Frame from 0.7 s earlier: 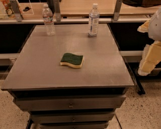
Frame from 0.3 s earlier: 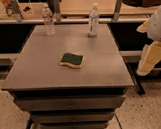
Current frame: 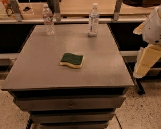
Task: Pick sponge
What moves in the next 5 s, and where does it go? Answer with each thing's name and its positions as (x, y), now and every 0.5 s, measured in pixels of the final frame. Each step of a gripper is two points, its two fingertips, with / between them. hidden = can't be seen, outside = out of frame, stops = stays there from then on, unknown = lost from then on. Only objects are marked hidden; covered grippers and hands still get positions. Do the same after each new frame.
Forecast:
robot gripper with yellow fingers: (137, 76)/(134, 32) (127, 78)/(123, 39) (116, 77)/(113, 40) (107, 76)/(104, 37) (100, 74)/(98, 35) (93, 74)/(92, 35) (86, 76)/(88, 41) (77, 78)/(81, 45) (73, 78)/(78, 47) (72, 76)/(76, 46) (71, 73)/(76, 48)

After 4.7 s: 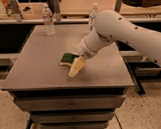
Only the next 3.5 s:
green and yellow sponge: (72, 60) (73, 60) (73, 60) (74, 60) (73, 58) (73, 54) (76, 49) (79, 45)
robot gripper with yellow fingers: (71, 75)/(76, 47) (72, 71)/(76, 49) (72, 68)/(76, 51) (72, 65)/(76, 53) (72, 63)/(76, 50) (72, 60)/(76, 46) (76, 54)/(79, 40) (80, 50)/(81, 36)

